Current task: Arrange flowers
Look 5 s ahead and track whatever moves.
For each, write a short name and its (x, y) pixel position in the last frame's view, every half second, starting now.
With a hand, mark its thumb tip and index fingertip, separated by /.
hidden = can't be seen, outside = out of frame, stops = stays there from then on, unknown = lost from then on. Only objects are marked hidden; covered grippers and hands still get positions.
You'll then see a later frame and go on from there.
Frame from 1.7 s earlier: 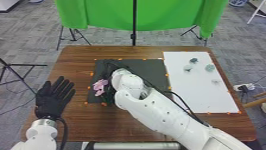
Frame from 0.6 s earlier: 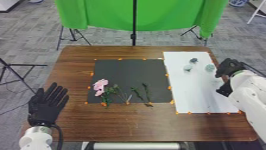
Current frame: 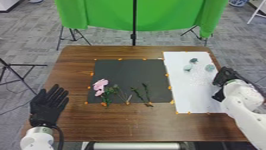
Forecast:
white daisy flower: (215, 82) (160, 72) (114, 74) (110, 80) (111, 88) (111, 93) (112, 96) (113, 97) (113, 97) (113, 96) (114, 94)
right hand: (216, 85)/(214, 82) (162, 75)/(161, 71) (117, 76)/(115, 72) (113, 82)/(110, 78) (112, 89)/(110, 85) (114, 89)/(112, 85) (115, 91)/(112, 86) (115, 93)/(112, 88) (115, 92)/(112, 88) (116, 92)/(113, 88) (117, 92)/(114, 88)

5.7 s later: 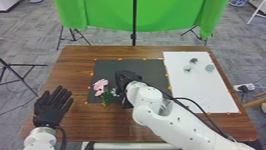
pale blue flower: (188, 68) hidden hidden hidden hidden (163, 66) hidden hidden (128, 88) stops
right hand: (118, 93)/(116, 88) (140, 83)/(137, 80) (163, 73)/(158, 71) (181, 69)/(176, 68) (184, 72)/(181, 69) (157, 70)/(153, 67) (127, 83)/(123, 80) (128, 86)/(124, 83) (145, 81)/(140, 77) (188, 68)/(183, 66) (202, 67)/(198, 65)

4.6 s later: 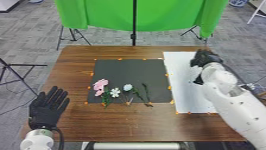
dark blue flower: hidden hidden (194, 61) (194, 61) (194, 61) (194, 61) hidden hidden (190, 65) (181, 71) (166, 80)
left hand: (42, 93)/(55, 87) (45, 92)/(58, 86) (48, 92)/(61, 86) (48, 92)/(61, 86) (48, 92)/(61, 87) (48, 93)/(61, 87) (48, 92)/(60, 86) (48, 90)/(61, 85) (48, 90)/(62, 84) (48, 91)/(61, 85) (48, 92)/(61, 87)
right hand: (197, 66)/(191, 64) (204, 67)/(199, 65) (211, 69)/(208, 65) (188, 74)/(185, 71) (165, 79)/(161, 76) (142, 85)/(138, 81) (161, 71)/(158, 68) (187, 67)/(184, 64) (193, 69)/(190, 65) (183, 73)/(180, 69) (168, 82)/(166, 76)

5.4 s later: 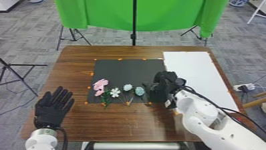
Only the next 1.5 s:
left hand: (48, 93)/(61, 87) (46, 90)/(60, 84) (35, 80)/(50, 70) (27, 77)/(41, 65)
right hand: (157, 88)/(155, 82) (162, 72)/(163, 62) (222, 45)/(198, 38) (227, 52)/(202, 45)

